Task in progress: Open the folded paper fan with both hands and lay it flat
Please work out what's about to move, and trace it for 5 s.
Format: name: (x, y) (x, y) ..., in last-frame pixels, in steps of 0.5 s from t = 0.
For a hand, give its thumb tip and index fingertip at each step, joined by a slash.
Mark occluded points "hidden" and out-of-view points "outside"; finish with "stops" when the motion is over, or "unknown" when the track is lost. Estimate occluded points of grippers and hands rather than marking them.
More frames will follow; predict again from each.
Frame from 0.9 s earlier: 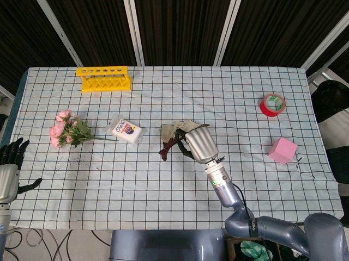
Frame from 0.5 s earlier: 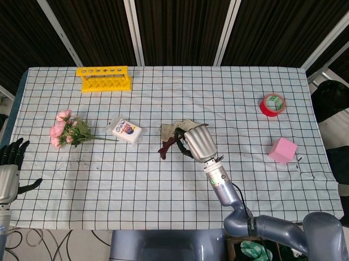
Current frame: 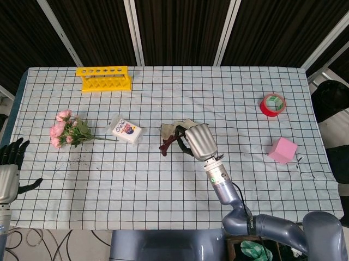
folding paper fan: (180, 134) (180, 127) (174, 112) (166, 110) (161, 110) (158, 111) (156, 111) (156, 111) (156, 111) (160, 110) (167, 108)
left robot hand: (42, 179)/(29, 141) (50, 173)/(39, 135) (79, 159)/(75, 121) (110, 146)/(111, 116) (137, 132)/(140, 111) (140, 125)/(139, 106) (144, 122)/(141, 101) (147, 121)/(144, 99) (148, 120)/(143, 101) (147, 117)/(146, 111) (135, 111)/(136, 107)
right robot hand: (178, 138)/(177, 134) (181, 126)/(180, 122) (177, 109)/(176, 106) (168, 107)/(167, 104) (165, 107)/(164, 103) (163, 108)/(162, 104) (161, 108)/(160, 104) (161, 108)/(160, 104) (162, 108)/(161, 104) (167, 107)/(166, 103) (189, 104)/(188, 100)

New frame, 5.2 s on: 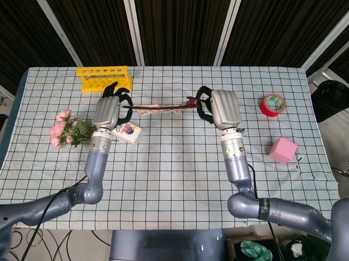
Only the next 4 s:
folding paper fan: (170, 108) (184, 104) (196, 104) (201, 111) (203, 121) (195, 134) (187, 143) (187, 146) (187, 147)
left robot hand: (131, 109)/(132, 105) (123, 105)/(124, 102) (123, 107)/(124, 104) (129, 113)/(130, 110) (133, 123)/(134, 120) (131, 133)/(133, 129) (130, 148)/(131, 139) (122, 160)/(123, 140) (106, 162)/(108, 132)
right robot hand: (198, 102)/(197, 98) (218, 100)/(217, 97) (229, 106)/(228, 103) (235, 114)/(234, 112) (238, 127)/(237, 124) (240, 145)/(240, 127) (244, 163)/(245, 127) (249, 173)/(251, 136) (257, 178)/(259, 141)

